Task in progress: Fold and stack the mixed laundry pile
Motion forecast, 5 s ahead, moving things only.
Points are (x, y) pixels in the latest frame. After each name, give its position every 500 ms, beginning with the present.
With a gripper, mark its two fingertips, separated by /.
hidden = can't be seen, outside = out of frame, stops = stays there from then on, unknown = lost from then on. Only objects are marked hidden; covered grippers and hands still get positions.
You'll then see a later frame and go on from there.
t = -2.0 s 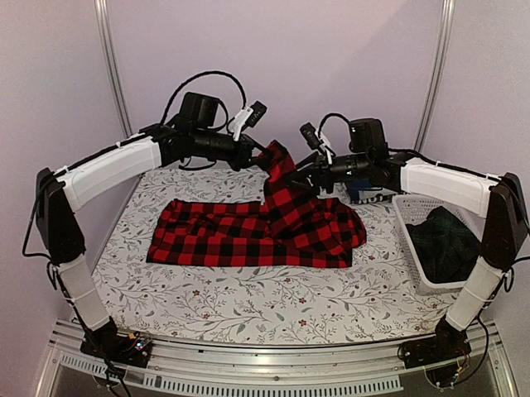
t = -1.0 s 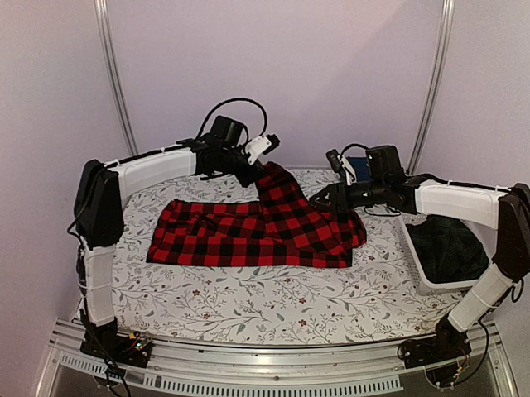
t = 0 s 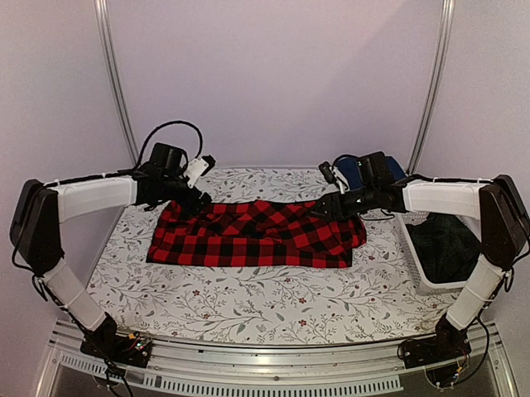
robot's left gripper: (191, 182)/(211, 202) (201, 189)/(223, 187) (225, 194)/(241, 190) (230, 218)/(238, 216) (221, 238)/(225, 240) (203, 232)/(221, 231) (209, 246)/(218, 228) (223, 247)/(228, 235) (228, 226)/(228, 225) (210, 215)/(210, 215) (192, 219)/(193, 219)
robot's right gripper: (308, 212)/(317, 210) (308, 196)/(317, 195) (307, 199)/(315, 198) (307, 200)/(316, 198) (308, 205)/(317, 203) (310, 208)/(318, 207) (314, 216)/(323, 214) (316, 216)/(325, 214) (317, 221)/(326, 219) (318, 235)/(326, 234) (318, 237)/(326, 236)

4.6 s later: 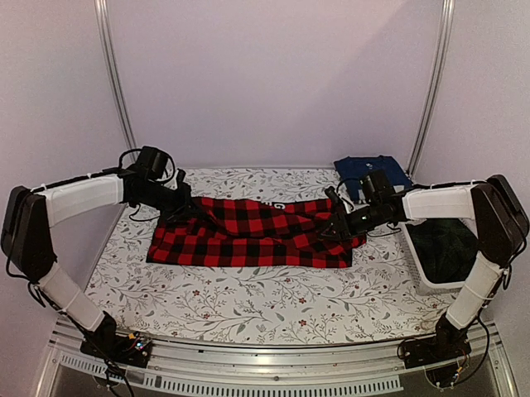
red and black plaid shirt: (256, 234) (256, 234) (257, 235) (257, 235) (257, 235) (257, 234) (256, 233) (246, 246) (243, 255) (242, 258) (247, 258)
robot's left gripper: (201, 212)/(201, 212) (185, 223)/(186, 223) (167, 191)/(192, 182) (198, 200)/(216, 197) (211, 208)/(229, 208) (197, 215)/(214, 214) (189, 222)/(205, 222) (178, 251)/(194, 247) (187, 232)/(208, 230) (202, 249)/(214, 252) (224, 270)/(235, 272)
robot's right gripper: (318, 235)/(326, 235) (317, 234)/(325, 234) (329, 197)/(340, 199) (327, 211)/(337, 213) (316, 229)/(324, 230) (313, 221)/(313, 221) (316, 228)/(317, 228) (304, 213)/(311, 212) (305, 188)/(317, 188) (297, 237)/(306, 238) (284, 210)/(290, 210)

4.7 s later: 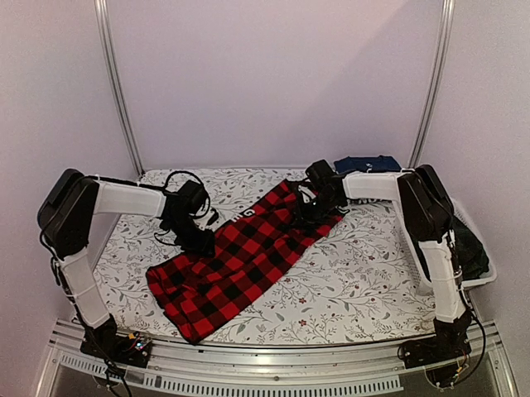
red and black plaid shirt: (241, 258) (252, 259) (263, 259) (272, 257) (272, 241) (272, 241) (272, 241) (273, 247) (274, 254) (273, 245) (272, 225)
robot's left gripper: (203, 256)/(214, 258) (244, 271)/(256, 273) (242, 241)/(253, 241) (243, 233)/(252, 231) (234, 217)/(247, 213) (214, 287)/(229, 281) (219, 303)/(231, 296) (229, 304)/(234, 301) (236, 325)/(236, 325) (236, 291)/(237, 291) (239, 229)/(239, 229)
robot's right gripper: (292, 226)/(298, 227) (284, 204)/(292, 204) (289, 205)/(298, 206) (285, 225)/(292, 226) (294, 201)/(303, 203) (324, 265)/(334, 268) (323, 298)/(332, 302) (322, 302)/(323, 302) (326, 311)/(326, 311) (320, 271)/(320, 271) (312, 211)/(313, 212)

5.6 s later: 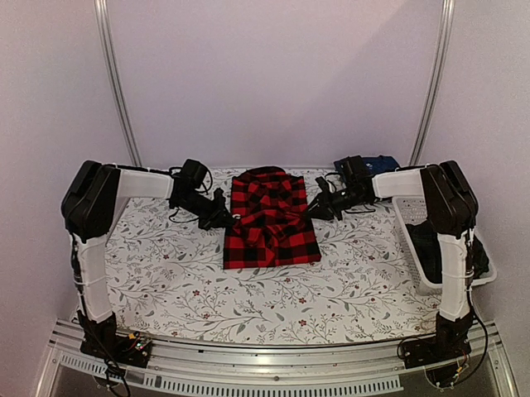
robot's left gripper: (235, 224)/(235, 224) (210, 214)/(219, 205) (231, 241)/(240, 233) (232, 242)/(241, 235) (233, 254)/(241, 248) (260, 212)/(268, 207) (238, 202)/(248, 196) (228, 231)/(240, 224) (226, 226)/(237, 221) (236, 214)/(236, 214) (230, 220)/(242, 215)
robot's right gripper: (305, 212)/(307, 215) (330, 183)/(336, 190) (301, 242)/(303, 244) (279, 220)/(282, 222) (286, 199)/(291, 203) (300, 211)/(307, 216) (309, 222)/(317, 228) (299, 200)/(309, 205) (299, 214)/(309, 218) (306, 214)/(306, 214) (304, 210)/(315, 214)

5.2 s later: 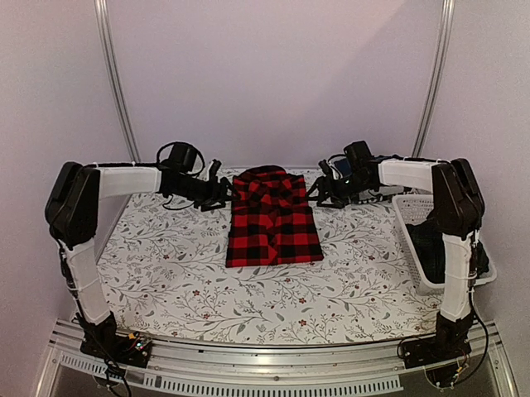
red and black plaid shirt: (272, 219) (272, 220) (272, 221) (272, 221) (272, 221) (272, 221) (276, 234) (277, 230) (277, 219) (276, 221) (267, 259)
robot's left gripper: (226, 206)/(241, 198) (270, 250)/(283, 235) (240, 257)/(253, 241) (218, 268)/(229, 258) (229, 273)/(236, 267) (234, 271)/(234, 271) (232, 285)/(232, 285) (229, 232)/(229, 232) (237, 199)/(237, 199) (242, 210)/(242, 210) (225, 242)/(225, 242)
robot's right gripper: (305, 199)/(317, 205) (280, 236)/(288, 249) (295, 242)/(302, 255) (324, 250)/(332, 257) (324, 258)/(328, 262) (321, 262)/(321, 262) (331, 278)/(331, 278) (328, 223)/(328, 224) (318, 190)/(318, 190) (311, 204)/(311, 204) (310, 251)/(310, 252)

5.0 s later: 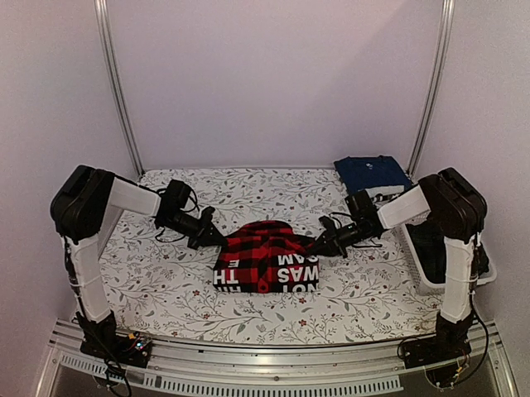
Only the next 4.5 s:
red and black plaid shirt: (267, 260) (267, 253) (265, 253) (260, 267) (258, 278) stops
robot's left gripper: (226, 242)/(226, 242) (225, 216)/(225, 216) (231, 224)/(231, 224) (217, 241)/(221, 238) (239, 205)/(260, 203) (264, 222)/(272, 241) (267, 245)/(267, 258) (272, 254)/(272, 254) (277, 233)/(277, 248) (276, 249)/(276, 259)
robot's right gripper: (310, 250)/(310, 250) (312, 217)/(312, 217) (311, 230)/(312, 230) (311, 272)/(313, 273) (313, 222)/(318, 227) (288, 240)/(291, 243) (286, 248)/(288, 250) stops

